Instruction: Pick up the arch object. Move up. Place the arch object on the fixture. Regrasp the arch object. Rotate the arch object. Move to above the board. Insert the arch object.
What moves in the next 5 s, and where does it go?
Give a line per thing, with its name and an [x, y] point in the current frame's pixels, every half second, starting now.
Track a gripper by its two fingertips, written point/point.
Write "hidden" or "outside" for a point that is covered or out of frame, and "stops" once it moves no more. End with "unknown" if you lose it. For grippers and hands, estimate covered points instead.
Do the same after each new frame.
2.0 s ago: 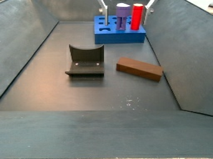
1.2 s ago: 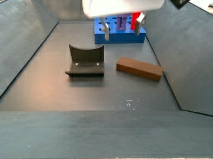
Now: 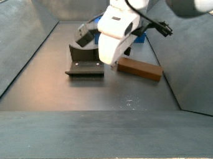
brown arch block: [139, 69] [140, 69] [140, 70] [141, 72] [141, 70] [143, 59] [146, 49] [150, 36] [147, 27] [130, 31] [111, 33]
gripper: [115, 69]/[126, 56] [123, 70]/[128, 61] [123, 68]/[128, 62] [124, 70]/[128, 64] [124, 68]/[128, 62] [126, 58]/[130, 52] [126, 48]/[131, 42] [128, 34]/[133, 29] [124, 24]/[131, 20] [109, 26]/[120, 23] [97, 26]/[110, 26]

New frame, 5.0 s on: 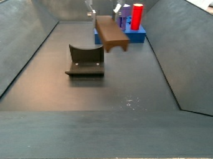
brown arch block: [111, 33] [94, 24] [86, 23] [88, 23] [88, 26] [88, 41] [88, 50] stops
gripper: [97, 26]/[110, 26] [87, 17]/[99, 18] [80, 13]/[92, 13] [81, 11]/[93, 10] [81, 10]/[93, 9] [82, 29]/[93, 29] [77, 39]/[100, 38] [74, 21]/[99, 21] outside outside outside

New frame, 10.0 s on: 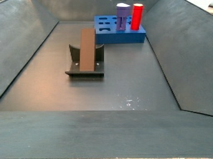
brown arch block: [88, 50] [87, 50] [87, 50] [88, 48] [94, 39] [101, 29] [110, 17] [121, 11] [131, 10] [141, 9] [138, 12]
gripper: outside [77, 17]/[103, 15] [76, 34]/[100, 32] [82, 41]/[93, 40] [88, 33]/[99, 32] [94, 18]/[107, 17] [101, 3]/[115, 2] outside outside outside outside

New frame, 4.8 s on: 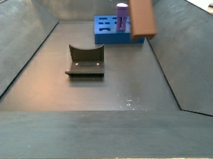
brown arch block: [141, 11] [132, 15] [129, 18] [133, 18] [136, 17] [136, 17] [136, 17] [136, 17] [136, 17] [137, 17] [137, 21]
gripper: outside outside outside/[140, 1] outside outside/[142, 1] outside/[140, 1] outside/[138, 1] outside/[135, 1] outside/[133, 0] outside [145, 1]/[132, 1]

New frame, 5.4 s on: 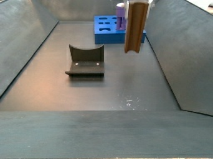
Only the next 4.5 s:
brown arch block: [136, 27] [134, 35] [133, 43] stops
gripper: [142, 17]/[129, 18] [139, 34]/[128, 34] [145, 36]/[119, 36] [149, 20]/[121, 19] [150, 14]/[123, 15] [147, 13]/[125, 17] [143, 11]/[129, 18] [138, 11]/[135, 19] [133, 10]/[140, 19] [129, 11]/[145, 19]

